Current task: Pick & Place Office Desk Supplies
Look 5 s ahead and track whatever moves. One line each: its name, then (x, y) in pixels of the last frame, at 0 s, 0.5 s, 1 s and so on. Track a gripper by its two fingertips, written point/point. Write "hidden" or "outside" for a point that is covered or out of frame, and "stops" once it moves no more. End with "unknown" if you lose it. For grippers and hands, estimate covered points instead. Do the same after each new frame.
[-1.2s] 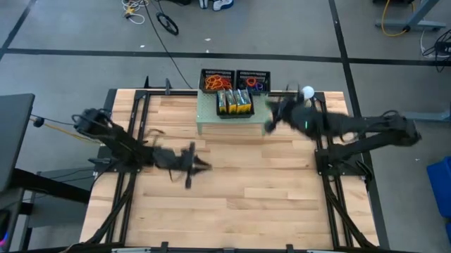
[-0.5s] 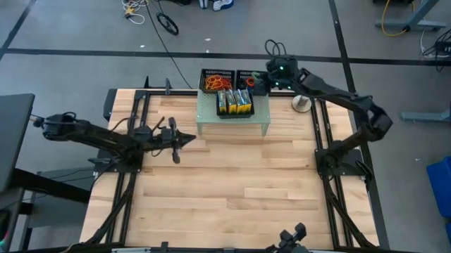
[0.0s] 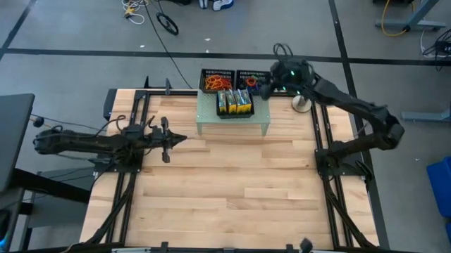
robot's left gripper: (187, 137)/(187, 137) (175, 129)/(175, 129) (175, 129)/(175, 130) (176, 128)/(176, 129) (178, 132)/(178, 133) stops
robot's right gripper: (257, 78)/(263, 74) (265, 113)/(265, 113) (277, 127)/(277, 127) (287, 127)/(287, 127) (285, 123)/(286, 123) stops

